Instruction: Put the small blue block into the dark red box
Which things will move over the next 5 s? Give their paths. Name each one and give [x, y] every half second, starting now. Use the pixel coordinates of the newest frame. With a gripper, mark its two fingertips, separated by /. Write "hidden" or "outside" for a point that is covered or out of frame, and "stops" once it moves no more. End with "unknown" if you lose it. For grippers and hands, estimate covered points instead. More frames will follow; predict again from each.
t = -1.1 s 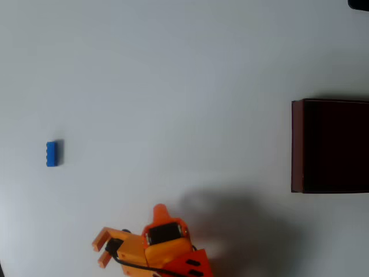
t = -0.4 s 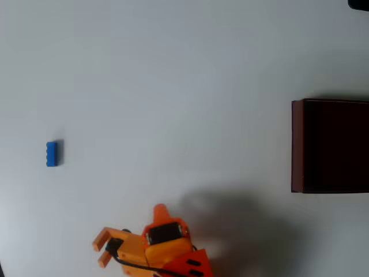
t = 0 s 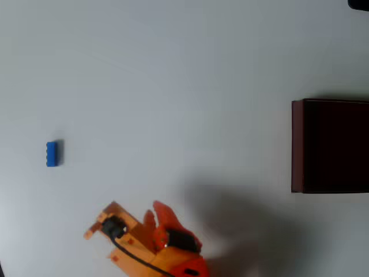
small blue block: [52, 154] [52, 154] hidden [52, 154] [52, 154] [52, 154] hidden hidden hidden hidden [341, 140]
gripper: [151, 215]/[154, 211] [92, 221]/[117, 217] [56, 192]/[80, 196] [45, 177]/[68, 182] [38, 170]/[63, 174] [42, 167]/[66, 170] [49, 151]/[56, 152] [95, 152]/[99, 151] [255, 156]/[260, 154] [328, 150]/[335, 147] [294, 176]/[312, 166]

